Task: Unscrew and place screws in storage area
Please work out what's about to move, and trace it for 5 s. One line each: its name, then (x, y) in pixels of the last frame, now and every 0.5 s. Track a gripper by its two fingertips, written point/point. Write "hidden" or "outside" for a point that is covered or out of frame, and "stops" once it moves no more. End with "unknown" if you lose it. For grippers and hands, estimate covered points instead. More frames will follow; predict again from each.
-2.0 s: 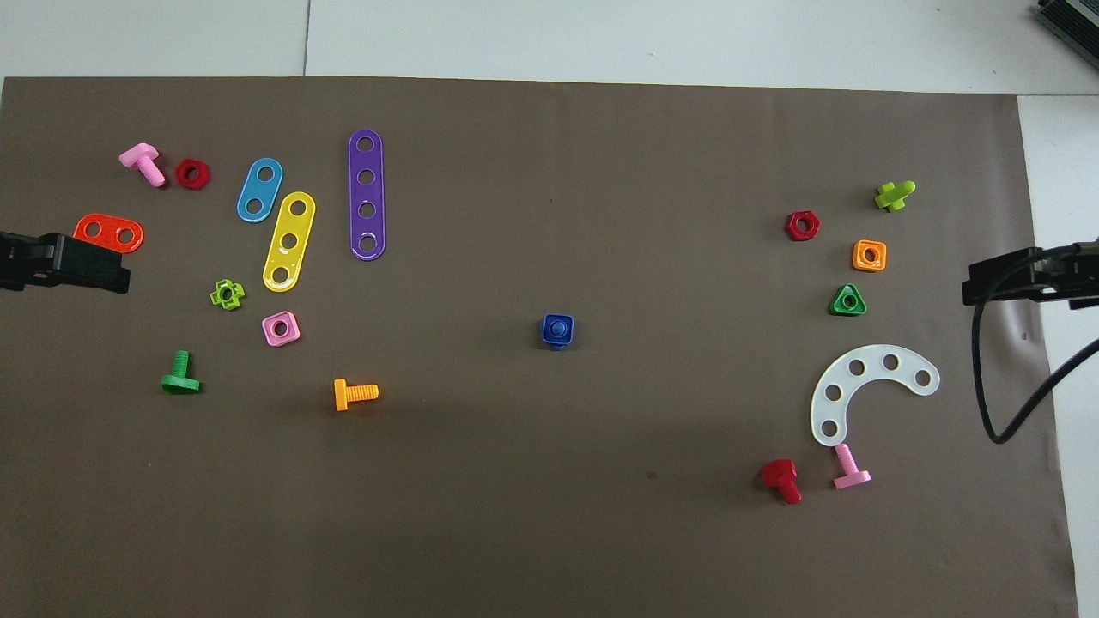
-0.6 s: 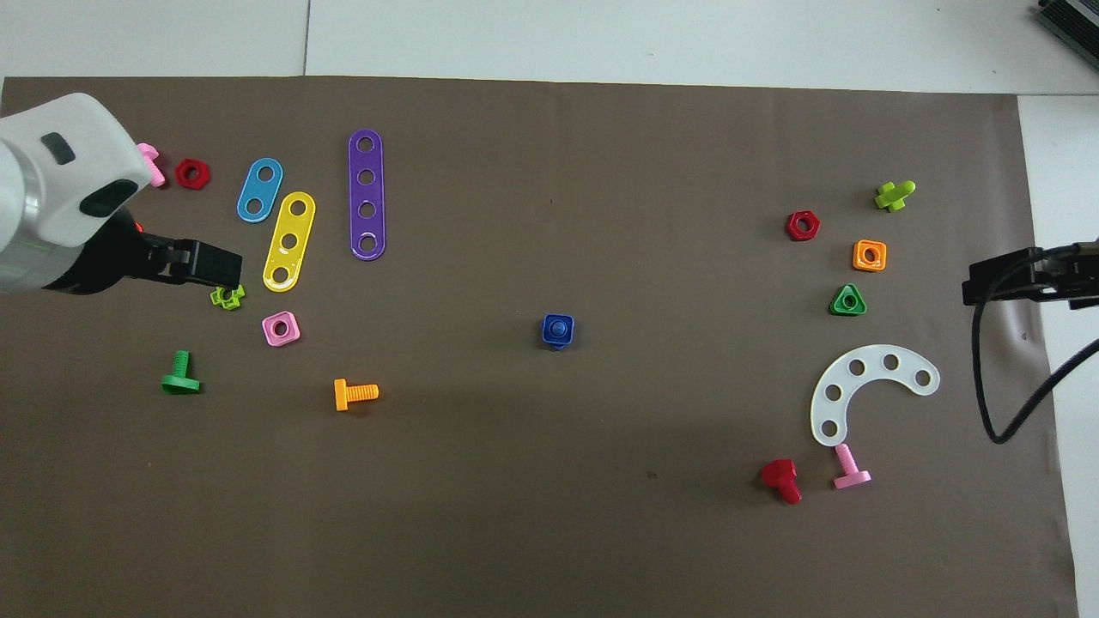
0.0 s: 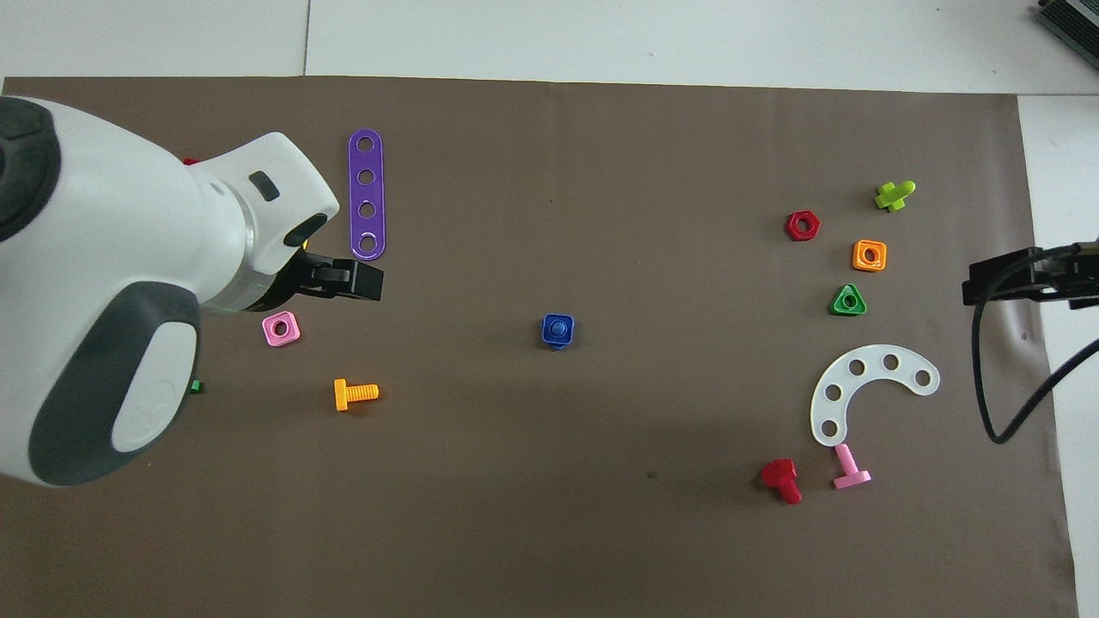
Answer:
robot's left gripper: (385, 287)/(300, 277) (488, 298)/(412, 292) (522, 311)/(451, 303) (557, 322)/(492, 315) (579, 327)/(519, 322) (581, 326)/(526, 322) (575, 331)/(525, 328) (571, 328)/(529, 326) (566, 324)/(537, 323) (565, 317)/(535, 317) (553, 310)/(520, 311)

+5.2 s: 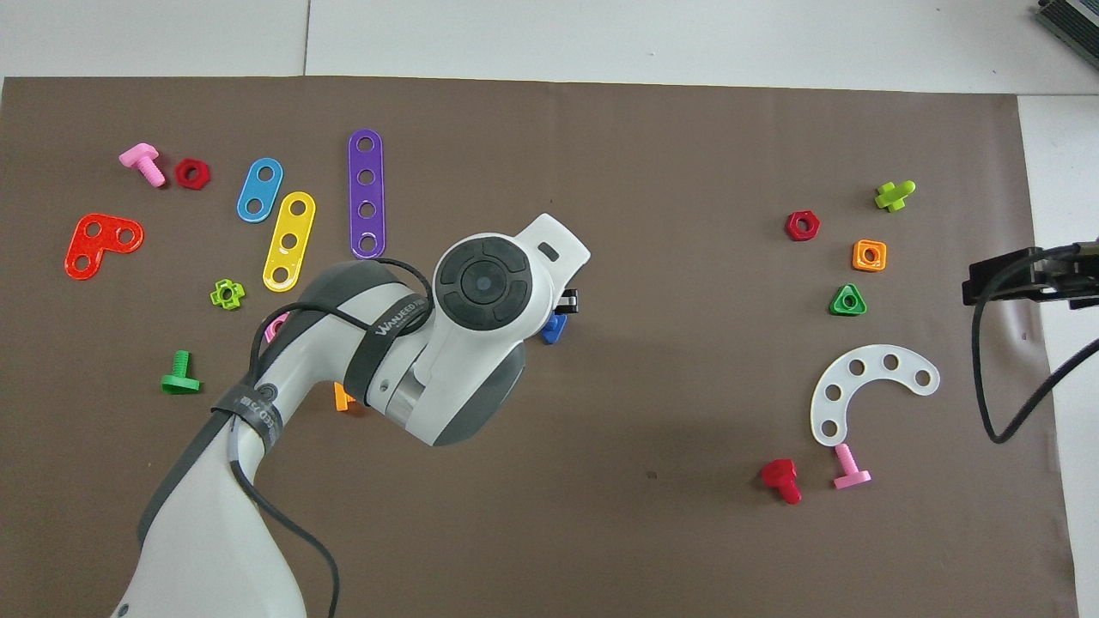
blue square nut: hidden (426, 291) (382, 298) (369, 307) stops
blue triangular-head screw: (549, 326) (549, 326) (549, 326) (549, 326) hidden hidden hidden hidden hidden (666, 270) (730, 258)
robot's left gripper: (532, 300)/(499, 302) (431, 280)/(400, 281) (383, 300)/(353, 299) (384, 304)/(335, 300) (337, 286)/(271, 282) (225, 264)/(146, 257) (109, 234)/(9, 223) (109, 251)/(7, 239) (111, 266)/(11, 254) (107, 284)/(7, 272) (106, 285)/(4, 274)
robot's right gripper: (1072, 296)/(972, 293) (1041, 280)/(945, 279) (764, 277)/(683, 272) (591, 297)/(526, 290) (575, 315)/(516, 314) (572, 324)/(534, 324) (569, 320)/(533, 320) (568, 320)/(534, 320) (560, 321)/(548, 321) (617, 281)/(604, 280) (757, 244)/(744, 244)

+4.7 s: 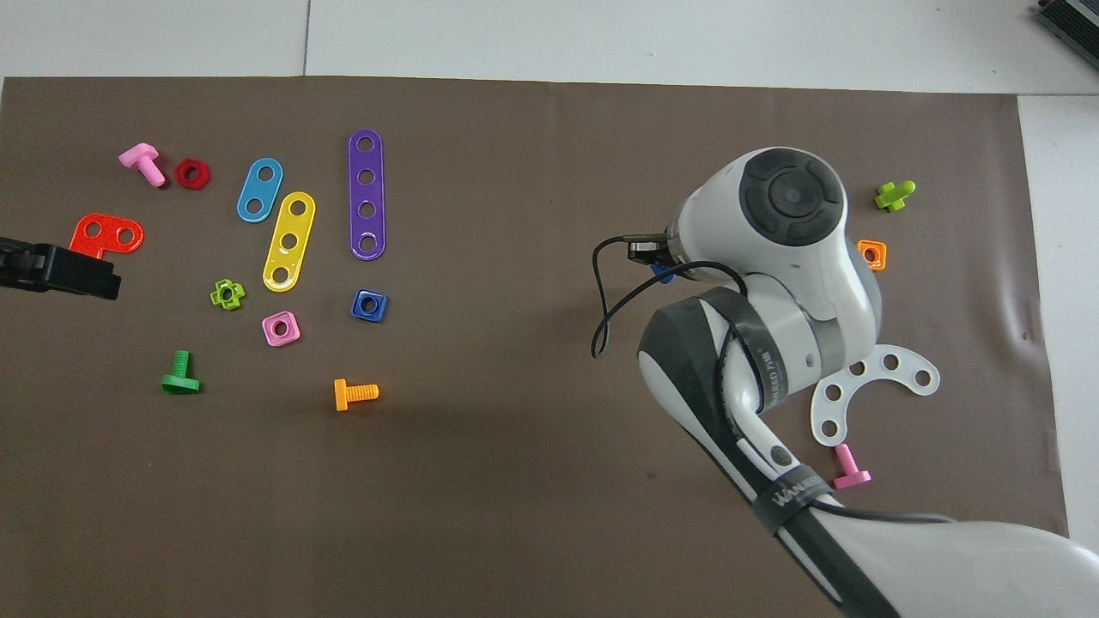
blue triangular-head screw: (666, 270) (744, 270) (774, 293) (786, 309) stops
robot's left gripper: (104, 285)/(3, 274) (107, 285)/(5, 274) (83, 285)/outside stops
robot's right gripper: (679, 259)/(665, 258) (806, 252)/(792, 252) (804, 286)/(791, 286) (801, 304)/(790, 304) (826, 289)/(780, 288) (921, 237)/(848, 234) (1064, 272)/(972, 261) (1097, 307)/(999, 296) (1074, 312)/(976, 305) stops

